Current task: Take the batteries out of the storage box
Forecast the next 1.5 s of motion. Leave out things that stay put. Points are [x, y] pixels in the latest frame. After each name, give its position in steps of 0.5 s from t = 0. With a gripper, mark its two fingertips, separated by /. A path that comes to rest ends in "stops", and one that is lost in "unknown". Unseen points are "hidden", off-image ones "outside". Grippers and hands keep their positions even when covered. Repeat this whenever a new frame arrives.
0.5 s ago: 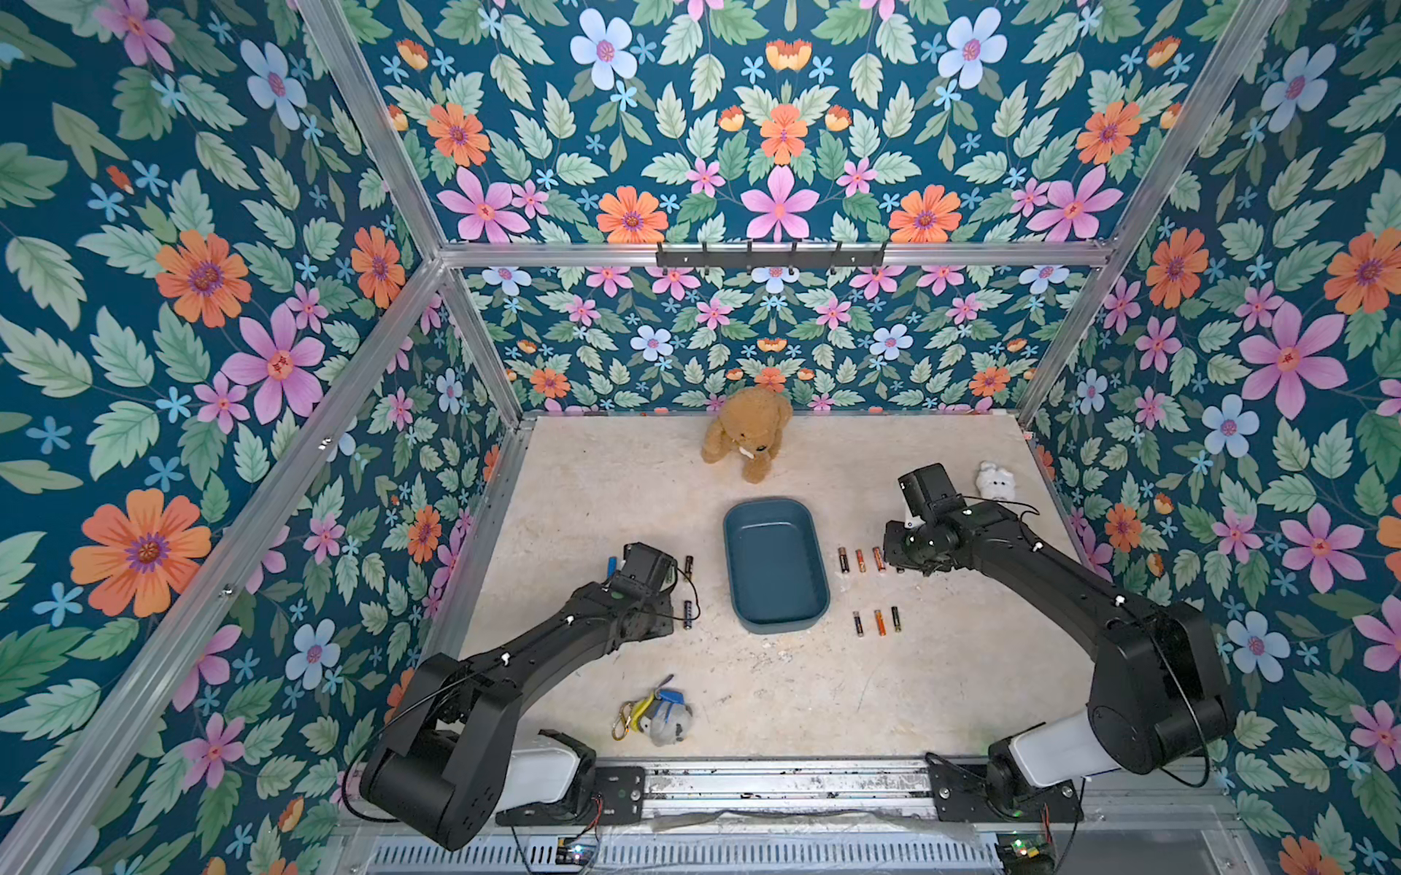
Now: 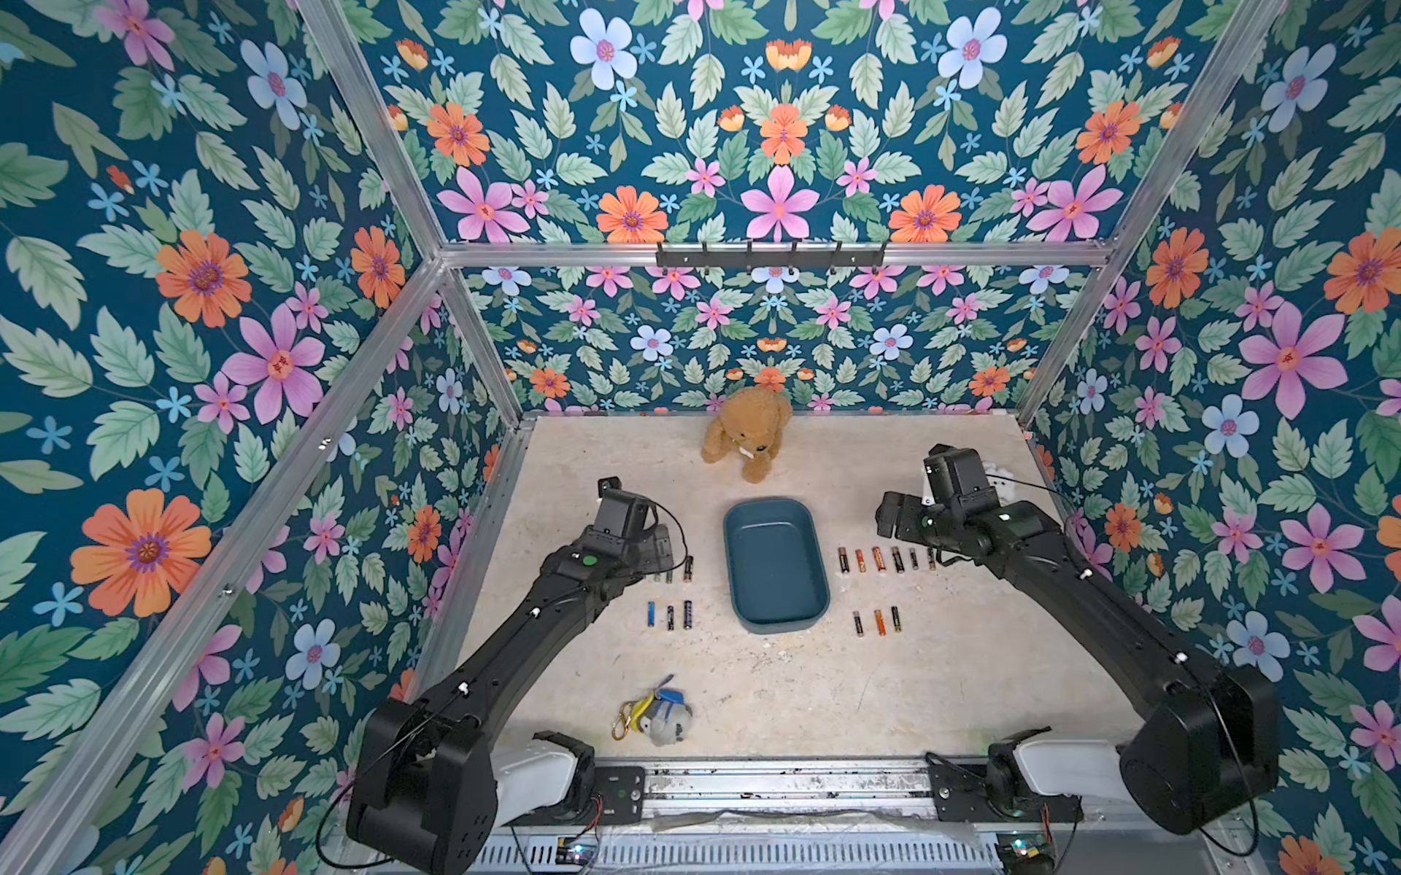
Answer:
left gripper: [648, 577]/[670, 569] [570, 572]/[621, 557] [538, 548]/[599, 534] [543, 534]/[602, 521]
right gripper: [882, 532]/[887, 518] [951, 521]/[998, 532] [977, 527]/[1044, 547] [983, 545]/[1046, 569]

